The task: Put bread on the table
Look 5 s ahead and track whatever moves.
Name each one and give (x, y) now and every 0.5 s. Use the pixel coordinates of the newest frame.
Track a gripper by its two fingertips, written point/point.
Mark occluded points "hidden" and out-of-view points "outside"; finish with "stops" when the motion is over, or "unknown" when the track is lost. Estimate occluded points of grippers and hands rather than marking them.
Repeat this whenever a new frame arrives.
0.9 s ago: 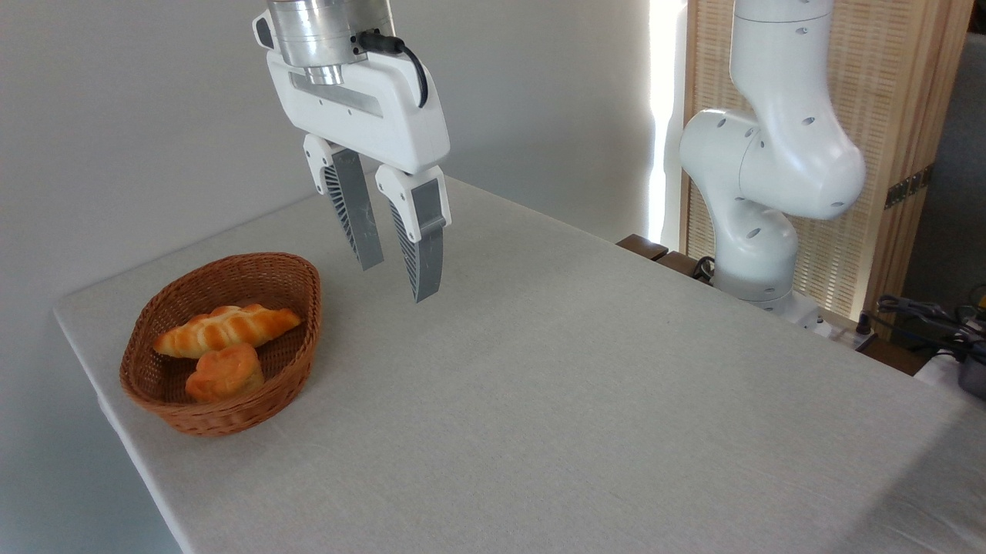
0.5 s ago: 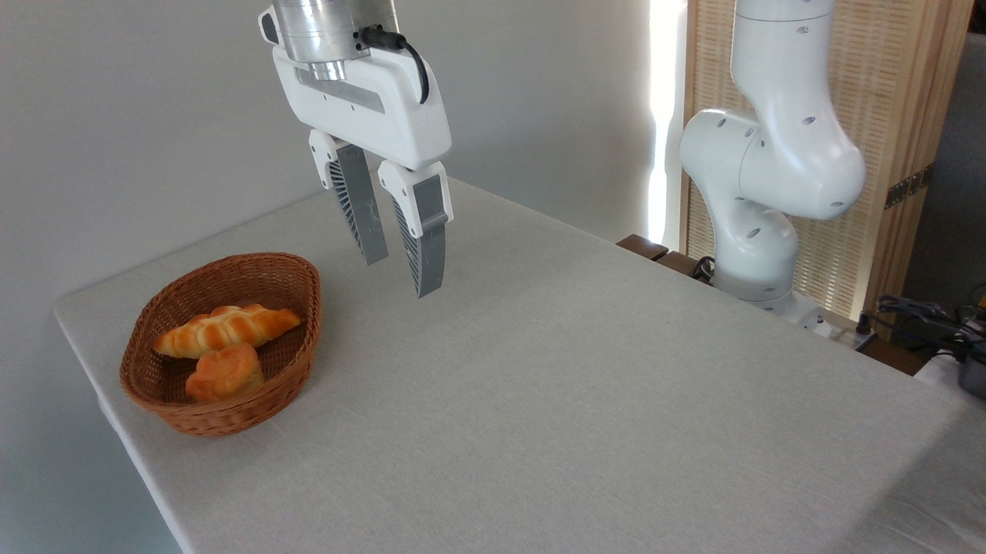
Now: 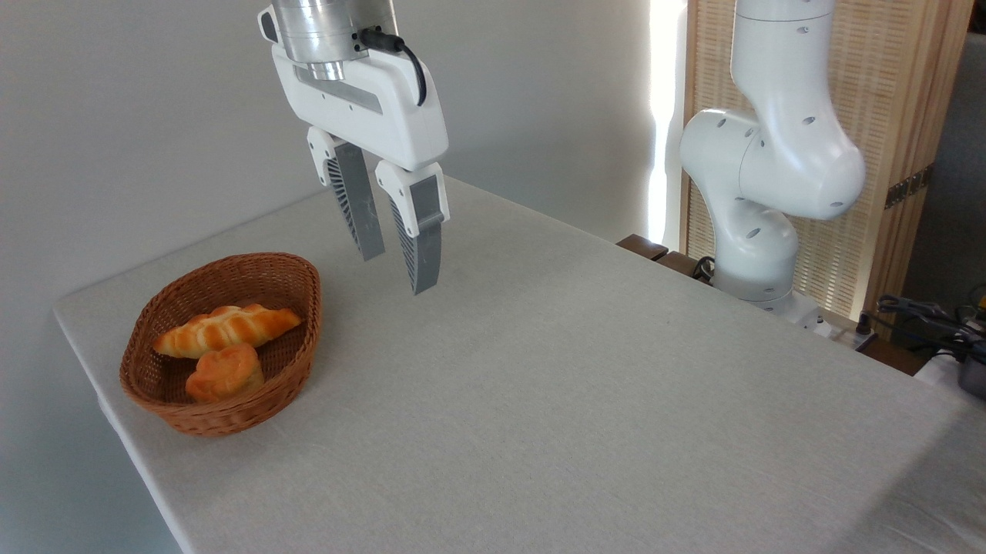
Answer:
round orange muffin bread: (225, 377) (225, 377) (225, 377) (225, 377) (225, 377) (223, 377) (223, 377) (221, 373) (194, 343) (287, 312) (405, 349)
white robot gripper with gray fingers: (424, 289)/(373, 255) (370, 285)/(325, 246) (299, 321)/(271, 281) (239, 356)/(226, 315) (226, 380)/(219, 338) (222, 388)/(219, 348) (223, 392)/(220, 354) (220, 381)/(219, 364) (195, 345)/(197, 334) (281, 315)/(280, 304) (393, 355)/(402, 342)

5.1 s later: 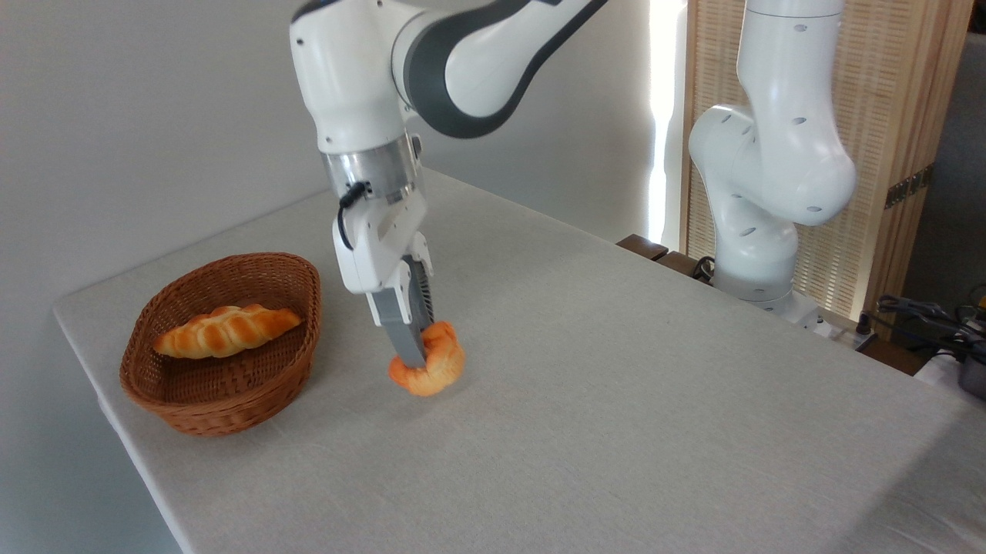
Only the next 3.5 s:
round orange muffin bread: (428, 360) (437, 366) (456, 396) stops
white robot gripper with gray fingers: (416, 366)/(427, 352) (425, 374)/(436, 359) (421, 385)/(441, 342) (390, 349)/(399, 302) (377, 295)/(342, 254) (396, 291)/(350, 252) (403, 290)/(357, 253) (410, 289)/(364, 254)

